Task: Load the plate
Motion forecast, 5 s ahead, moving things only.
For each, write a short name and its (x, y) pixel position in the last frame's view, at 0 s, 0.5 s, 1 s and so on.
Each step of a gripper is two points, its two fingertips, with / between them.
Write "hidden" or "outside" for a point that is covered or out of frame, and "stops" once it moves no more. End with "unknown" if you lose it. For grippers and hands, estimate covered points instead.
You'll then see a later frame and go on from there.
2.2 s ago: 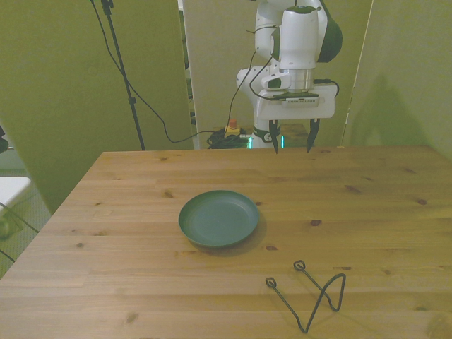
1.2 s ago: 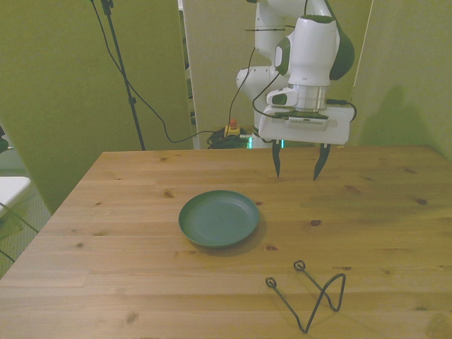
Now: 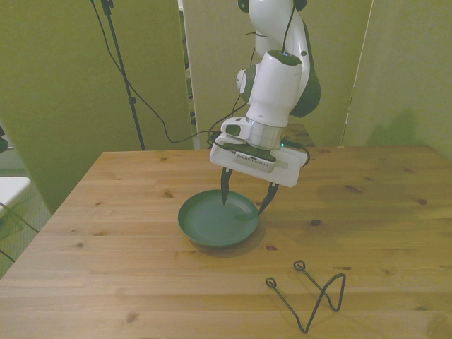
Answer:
green plate: (218, 218) (218, 220) (217, 221) (216, 221) (215, 221) (215, 217) (224, 207) (258, 200) (292, 193) (305, 195) (309, 196)
robot gripper: (224, 205)/(258, 215) (229, 203)/(264, 213) (232, 205)/(266, 213) (234, 208)/(262, 215) (238, 211)/(257, 215) (245, 214)/(254, 215) (260, 211)/(262, 212) (295, 188)/(298, 189) (329, 165)/(333, 167) (342, 155)/(347, 157) (347, 154)/(352, 156)

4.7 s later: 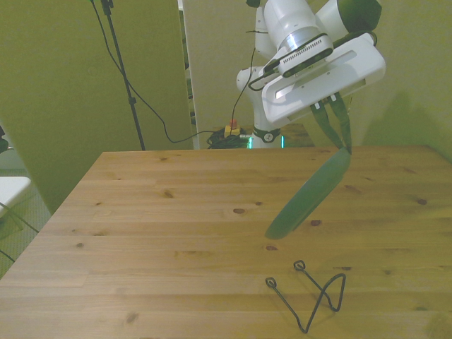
green plate: (309, 194) (309, 198) (295, 207) (297, 222) (300, 243) (301, 257) (304, 264) (308, 272) (328, 269) (325, 273) (307, 275)
black wire plate stand: (309, 295) (309, 295) (309, 295) (309, 295) (309, 295) (309, 295) (309, 295) (309, 295) (311, 298) (313, 300) (299, 300)
robot gripper: (346, 151)/(351, 153) (347, 155)/(352, 157) (338, 163)/(343, 166) (337, 177)/(343, 179) (339, 197)/(344, 199) (340, 210)/(345, 213) (342, 218)/(348, 220) (345, 225)/(351, 227) (365, 222)/(371, 224) (360, 226)/(366, 228) (343, 232)/(361, 229)

